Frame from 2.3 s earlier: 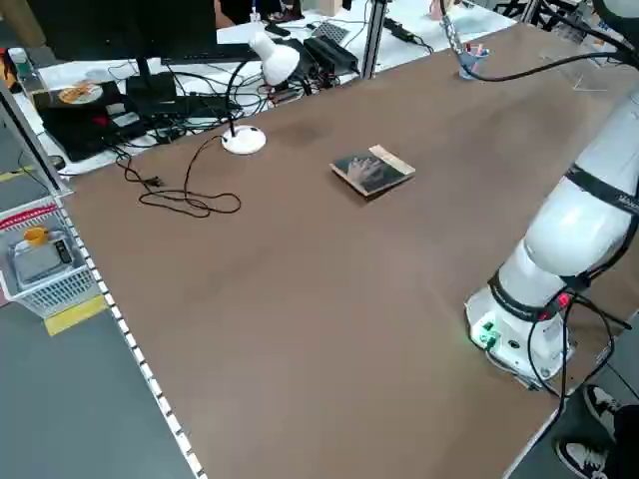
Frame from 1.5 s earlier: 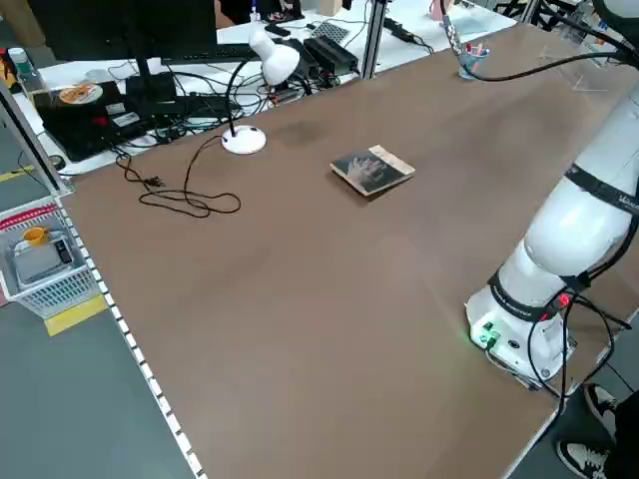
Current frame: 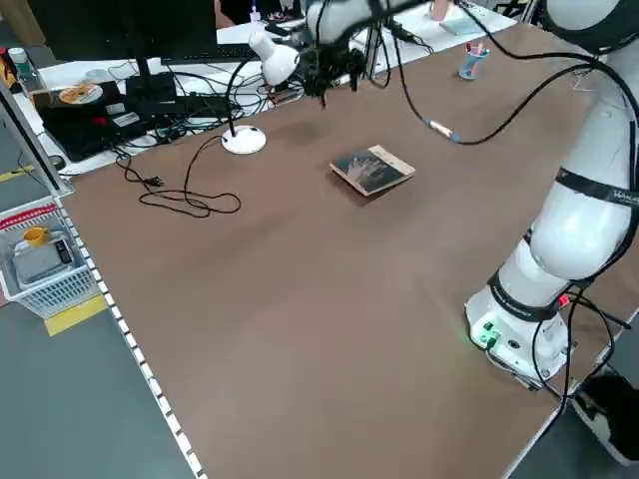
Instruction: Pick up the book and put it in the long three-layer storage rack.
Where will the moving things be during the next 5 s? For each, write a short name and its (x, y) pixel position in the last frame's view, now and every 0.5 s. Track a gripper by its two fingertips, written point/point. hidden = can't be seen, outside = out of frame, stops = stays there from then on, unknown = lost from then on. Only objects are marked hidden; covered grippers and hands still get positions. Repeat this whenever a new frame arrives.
black two-finger gripper: (323, 108)/(354, 91) (322, 136)/(352, 117) (321, 165)/(349, 143) (325, 171)/(351, 149) (329, 178)/(353, 156) (331, 175)/(353, 154) (334, 176)/(354, 155) (337, 178)/(357, 156) (340, 180)/(359, 158) (343, 181)/(361, 158) (346, 182)/(364, 159)

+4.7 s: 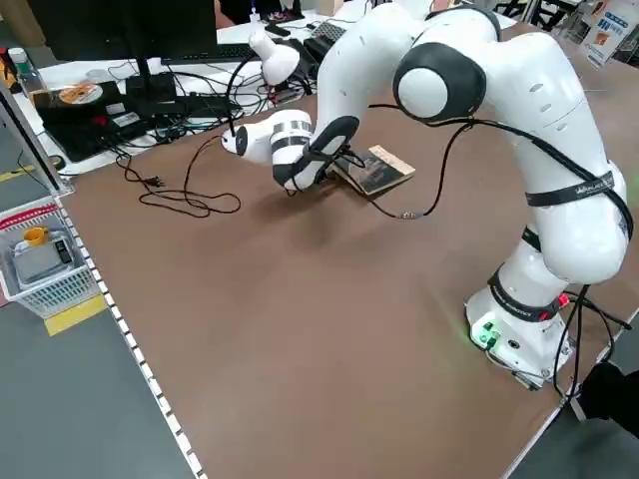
dark-covered book: (372, 171) (372, 171) (373, 170) (373, 170) (374, 170) (375, 170) (376, 170) (377, 170) (379, 168) (382, 162) (385, 156)
black two-finger gripper: (344, 182)/(362, 159) (347, 182)/(365, 159) (349, 181)/(366, 160) (352, 179)/(366, 162) (354, 177)/(366, 163) (359, 174)/(366, 165) (362, 171)/(366, 167) (362, 171)/(366, 167) (363, 169)/(367, 165) (364, 160)/(367, 156) (365, 151)/(368, 147)

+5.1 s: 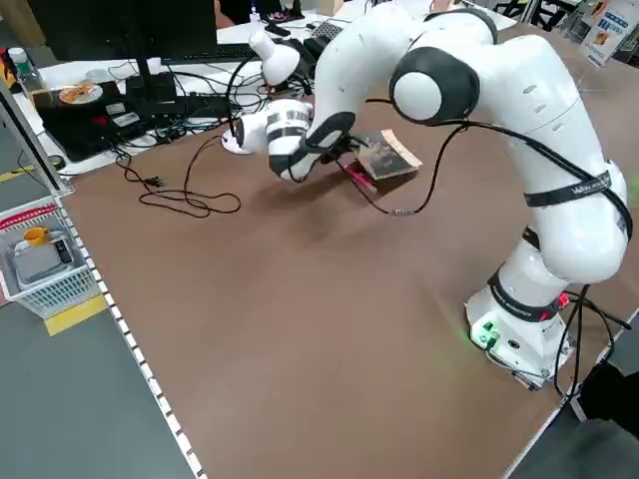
dark-covered book: (385, 155) (400, 125) hidden hidden hidden hidden hidden hidden hidden hidden hidden
black two-finger gripper: (365, 149)/(368, 145) (378, 117)/(381, 113) (399, 86)/(402, 82) (423, 59)/(426, 55) (450, 48)/(453, 44) (476, 39)/(479, 35) (502, 33)/(505, 29) (524, 29)/(527, 25) (542, 29)/(545, 25) (551, 34)/(554, 30) (558, 37)/(561, 33)

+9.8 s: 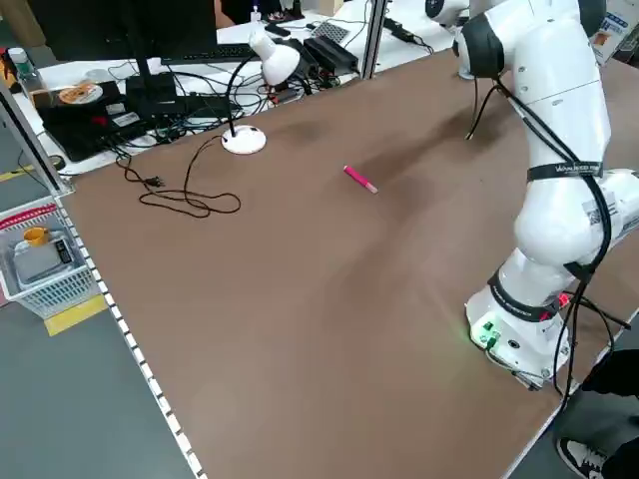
black two-finger gripper: (559, 40)/(562, 36) (557, 42)/(562, 33) (556, 44)/(562, 30) (554, 46)/(562, 27) (551, 45)/(560, 25) (544, 43)/(554, 22) (530, 38)/(541, 17) (499, 34)/(512, 14) (458, 32)/(476, 14) (429, 33)/(452, 18) (401, 39)/(427, 24)

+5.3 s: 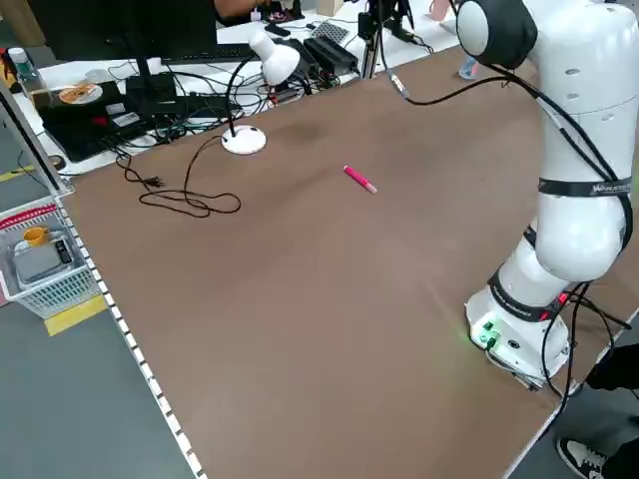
black two-finger gripper: (385, 44)/(412, 29) (369, 55)/(397, 42) (359, 58)/(388, 47) (358, 49)/(388, 40) (357, 40)/(389, 32) (355, 33)/(389, 26) (353, 29)/(387, 22) (351, 27)/(385, 19) (351, 28)/(385, 20) (351, 30)/(384, 22) (350, 34)/(382, 26)

